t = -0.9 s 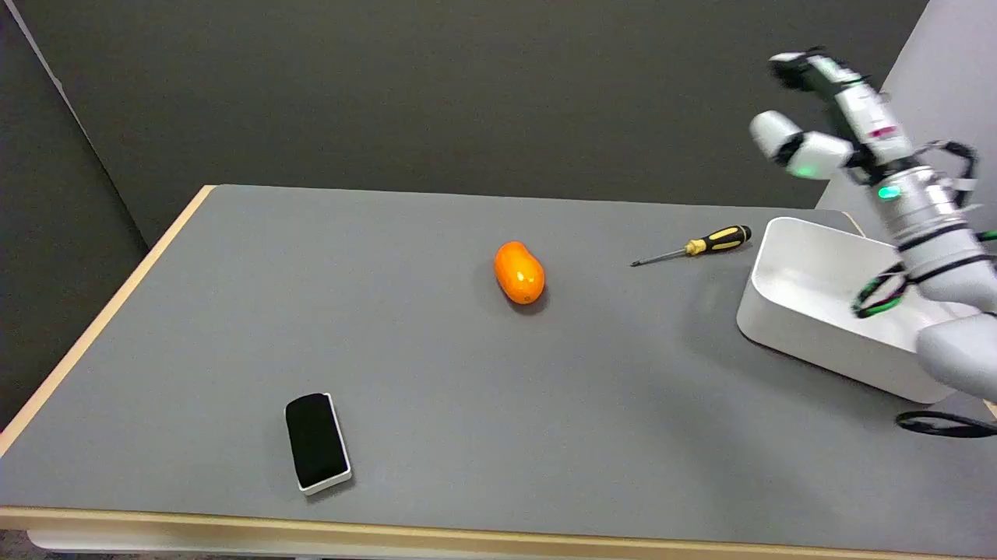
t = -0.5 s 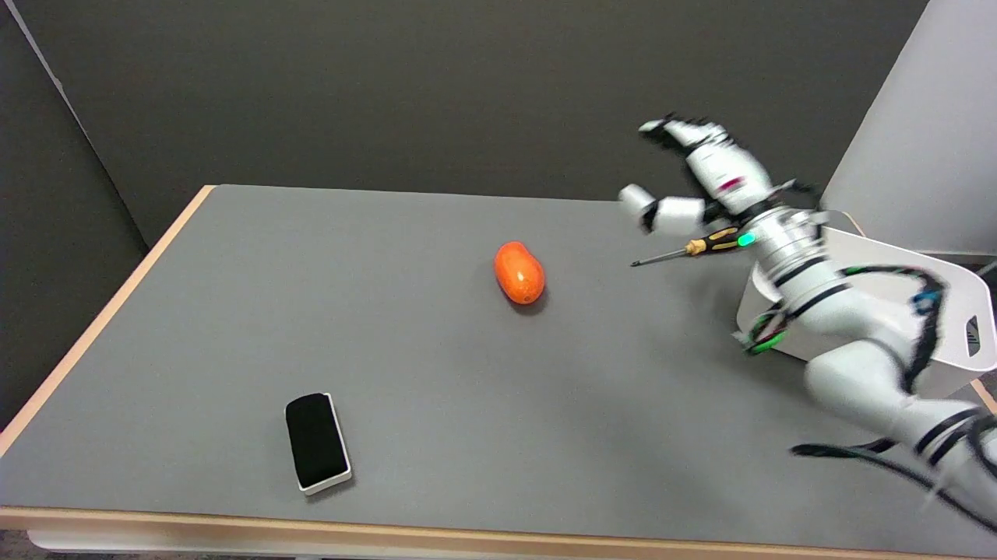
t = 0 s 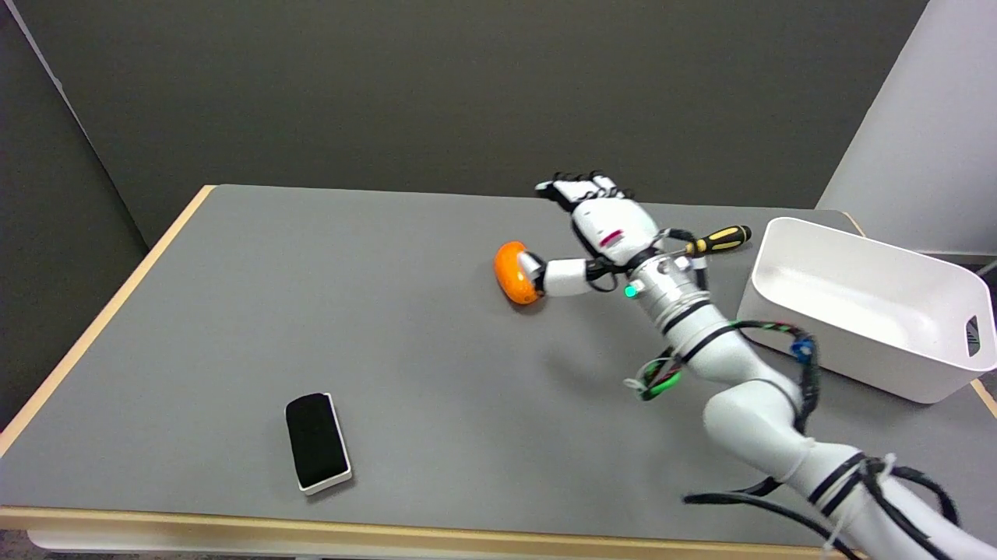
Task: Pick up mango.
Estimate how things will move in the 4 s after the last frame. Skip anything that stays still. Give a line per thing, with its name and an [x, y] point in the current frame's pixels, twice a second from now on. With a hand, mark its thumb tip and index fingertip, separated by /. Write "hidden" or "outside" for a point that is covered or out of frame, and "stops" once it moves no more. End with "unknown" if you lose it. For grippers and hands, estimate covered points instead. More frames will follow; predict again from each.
orange mango: [519, 272] [519, 272] [519, 272] [519, 272] [519, 272] [519, 272] [517, 274] [508, 247] [505, 163]
white robot hand: [522, 257]/[536, 190] [470, 258]/[495, 191] [472, 273]/[505, 208] [467, 284]/[508, 219] [478, 291]/[514, 222] [485, 284]/[520, 230] [489, 283]/[517, 240] [480, 268]/[510, 211] [474, 191]/[506, 121]

